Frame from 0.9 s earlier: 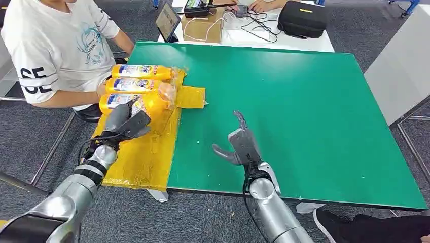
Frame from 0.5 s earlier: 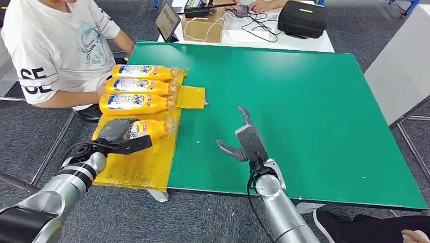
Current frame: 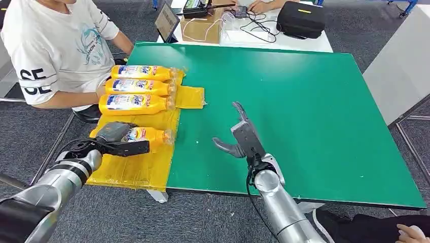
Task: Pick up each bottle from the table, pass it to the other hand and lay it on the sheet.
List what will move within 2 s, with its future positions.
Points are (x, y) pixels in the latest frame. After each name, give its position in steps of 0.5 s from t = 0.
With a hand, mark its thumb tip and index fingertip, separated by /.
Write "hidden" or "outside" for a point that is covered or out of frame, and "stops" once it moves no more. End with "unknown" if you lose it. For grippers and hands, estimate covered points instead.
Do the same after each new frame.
left robot hand: (148, 147)/(136, 126) (148, 146)/(138, 119) (145, 134)/(138, 107) (142, 123)/(137, 96) (139, 113)/(137, 87)
hand of person in black trousers: (398, 226)/(399, 232) (424, 226)/(424, 234) outside outside outside

